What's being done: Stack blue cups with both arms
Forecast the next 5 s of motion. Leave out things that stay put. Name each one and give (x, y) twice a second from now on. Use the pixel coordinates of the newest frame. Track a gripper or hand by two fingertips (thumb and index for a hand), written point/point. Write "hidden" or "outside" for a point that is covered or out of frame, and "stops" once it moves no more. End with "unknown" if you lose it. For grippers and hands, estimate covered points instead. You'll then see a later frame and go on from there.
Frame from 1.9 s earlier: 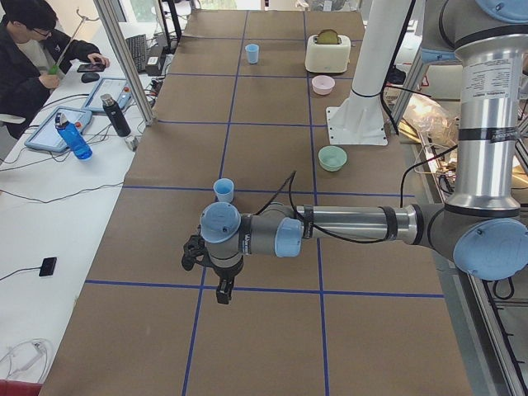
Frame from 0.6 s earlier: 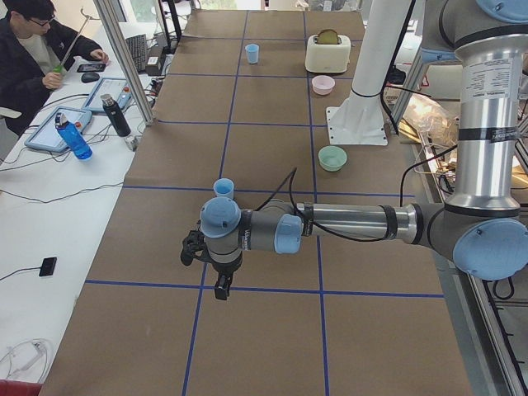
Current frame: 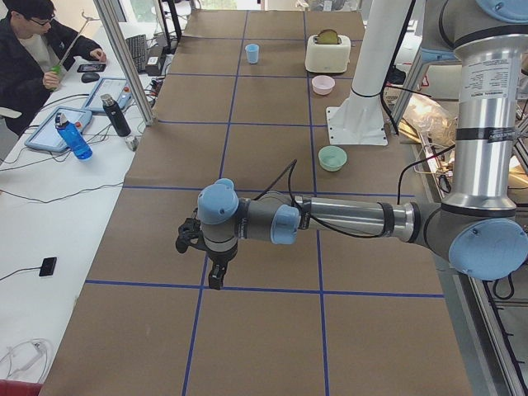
light blue cup: (224, 191) hidden hidden hidden (224, 190) (224, 187) (226, 178) (236, 147) (246, 117) (253, 116) (259, 116)
hand on the left: (57, 74)/(59, 78) (56, 70)/(59, 74) (56, 66)/(59, 70) (62, 70)/(65, 75) (66, 72)/(69, 78) (65, 72)/(68, 77) (66, 71)/(69, 76) (72, 74)/(76, 78) (78, 76)/(82, 80) stops
hand on the right: (97, 57)/(103, 62) (83, 58)/(90, 62) (71, 58)/(78, 62) (80, 54)/(88, 55) (87, 50)/(96, 49) (86, 50)/(95, 50) (86, 51)/(96, 50) (93, 51)/(104, 49) (100, 51)/(111, 49) (103, 50)/(112, 48) (106, 49)/(113, 48)
robot's left gripper: (218, 282)/(228, 254) (186, 252)/(204, 228) (184, 228)/(203, 207) (205, 207)/(217, 187) (216, 204)/(223, 186) (217, 201)/(221, 190) (220, 185)/(220, 184) (222, 147)/(222, 146) (245, 120)/(245, 119) (259, 114)/(259, 113) (260, 117)/(260, 116)
robot's right gripper: (257, 4)/outside outside (245, 2)/outside (245, 11)/(241, 4) stops

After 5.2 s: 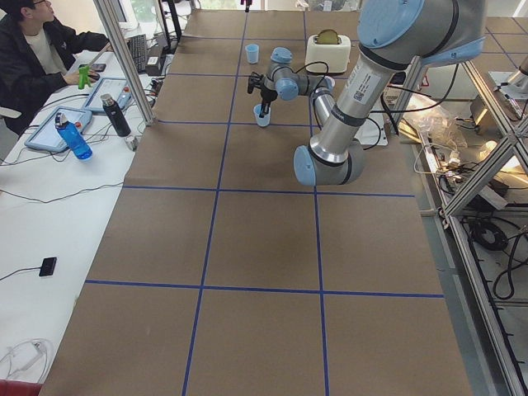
light blue cup: (252, 54) (252, 54) hidden hidden (252, 54) (252, 54) (252, 54) (247, 53) (243, 53) (237, 62) (248, 82)
hand on the right: (107, 49)/(114, 48) (107, 49)/(114, 48) (107, 49)/(114, 48) (107, 49)/(114, 48) (107, 49)/(114, 48) (107, 49)/(114, 48) (106, 49)/(113, 48) (103, 49)/(110, 47) (99, 49)/(107, 47) (91, 43)/(99, 42) (101, 35)/(108, 34)
robot's left gripper: (261, 118)/(261, 117) (261, 118)/(261, 115) (245, 120)/(250, 108) (208, 157)/(218, 140) (188, 233)/(201, 211) (189, 258)/(203, 234) (191, 261)/(205, 236) (192, 261)/(206, 236) (194, 263)/(208, 238) stops
robot's right gripper: (246, 13)/(241, 6) (246, 13)/(241, 6) (246, 14)/(241, 7) (248, 20)/(243, 13) (252, 31)/(247, 24) (253, 41)/(248, 34) (252, 50)/(248, 43) (251, 49)/(251, 48) (244, 48)/(244, 47) (237, 59)/(237, 58) (249, 75)/(249, 75)

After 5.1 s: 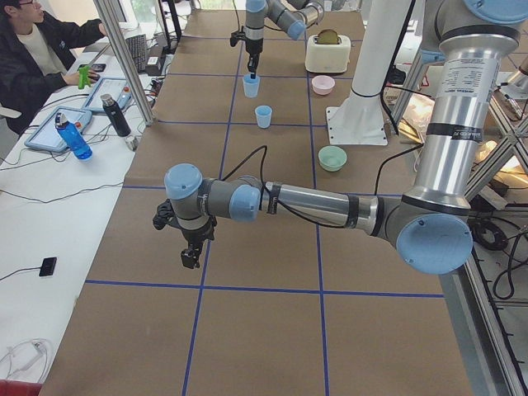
light blue cup: (251, 86) (260, 99) (262, 104) (263, 110) (263, 114) stops
hand on the left: (81, 73)/(87, 78) (81, 73)/(87, 78) (81, 73)/(87, 78) (81, 73)/(87, 78) (53, 57)/(54, 58) (11, 41)/(7, 35) (24, 71)/(23, 69) (37, 101)/(39, 103) (43, 98)/(46, 101) (54, 87)/(58, 91) (67, 76)/(71, 81)
hand on the right: (103, 34)/(110, 32) (126, 32)/(137, 34) (131, 37)/(142, 39) (127, 37)/(136, 38) (94, 37)/(97, 38) (53, 43)/(51, 46) (62, 46)/(64, 47) (72, 49)/(78, 48) (90, 51)/(98, 50) (97, 52)/(106, 51) (99, 53)/(108, 53)
robot's left gripper: (197, 266)/(210, 241) (198, 267)/(212, 242) (198, 268)/(212, 243) (198, 268)/(212, 243) (199, 268)/(212, 243) (203, 273)/(216, 248) (214, 282)/(225, 256) (215, 283)/(227, 257) (218, 282)/(230, 256) (220, 282)/(231, 255) (224, 283)/(235, 257)
robot's right gripper: (252, 79)/(252, 79) (262, 93)/(262, 93) (264, 97)/(264, 97) (266, 101)/(267, 101) (260, 104)/(263, 96) (240, 82)/(245, 72) (234, 45)/(233, 36) (249, 19)/(246, 11) (266, 10)/(263, 3) stops

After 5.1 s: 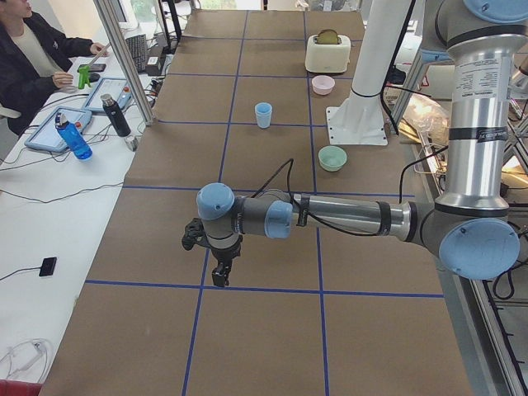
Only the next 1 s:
hand on the left: (69, 74)/(73, 79) (78, 75)/(82, 80) (87, 75)/(91, 81)

